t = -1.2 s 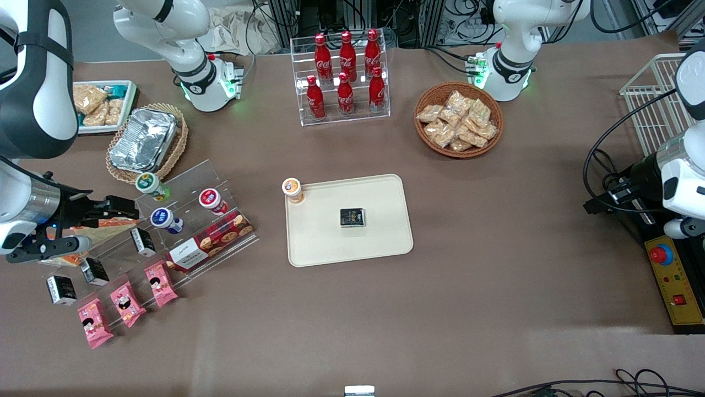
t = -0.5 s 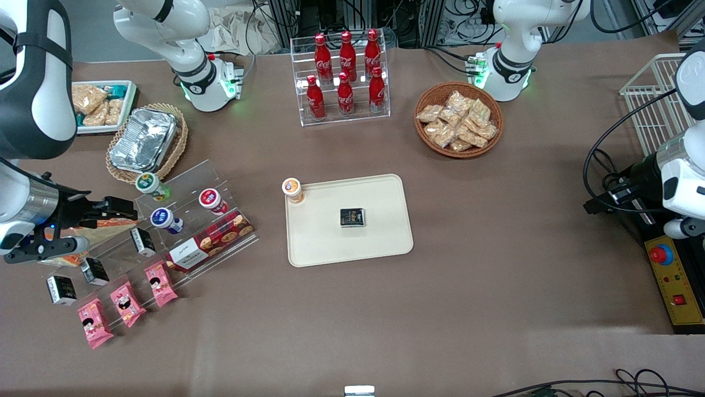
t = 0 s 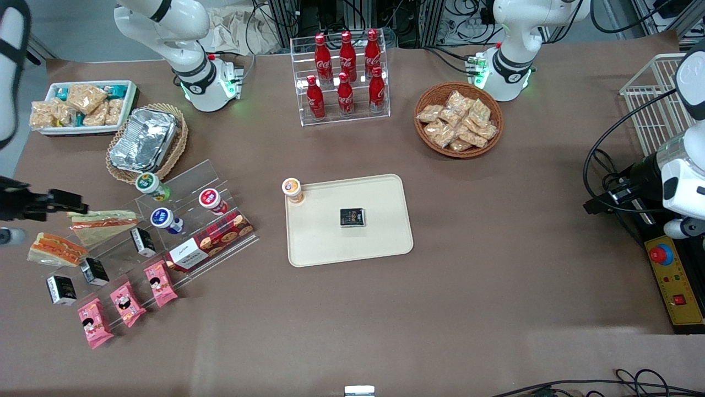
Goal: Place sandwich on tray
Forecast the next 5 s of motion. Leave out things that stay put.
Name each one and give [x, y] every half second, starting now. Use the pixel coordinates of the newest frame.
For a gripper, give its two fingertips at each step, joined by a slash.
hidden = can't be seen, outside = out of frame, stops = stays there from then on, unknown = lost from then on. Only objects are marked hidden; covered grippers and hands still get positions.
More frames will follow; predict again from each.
wrapped triangular sandwich: [57, 250] [57, 250] [57, 250] [57, 250] [57, 250] [57, 250] [57, 250] [57, 250] [54, 251] [47, 255] [41, 260]
left gripper: [87, 208]/[81, 200] [58, 202]/[49, 193] [59, 208]/[50, 201] [50, 221]/[41, 209] [43, 239]/[30, 208] [44, 249]/[41, 216] [45, 259]/[51, 224] [48, 256]/[53, 232] [45, 251]/[47, 235] [38, 247]/[38, 238] [37, 247]/[32, 242]

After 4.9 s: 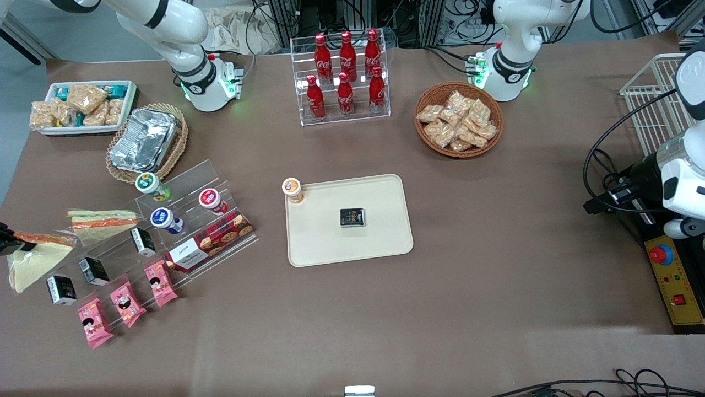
wrapped triangular sandwich: [37, 258] [60, 269] [130, 255] [208, 246] [286, 237] [325, 234] [338, 235] [351, 236] stops
left gripper: [33, 246]/[29, 241] [56, 250]/[50, 244] [122, 237]/[117, 225] [199, 234]/[199, 223] [276, 231]/[283, 221] [317, 232]/[325, 222] [332, 234]/[341, 225] [348, 236]/[356, 227] [342, 238]/[356, 225] [336, 240]/[355, 223] [299, 234]/[313, 211]

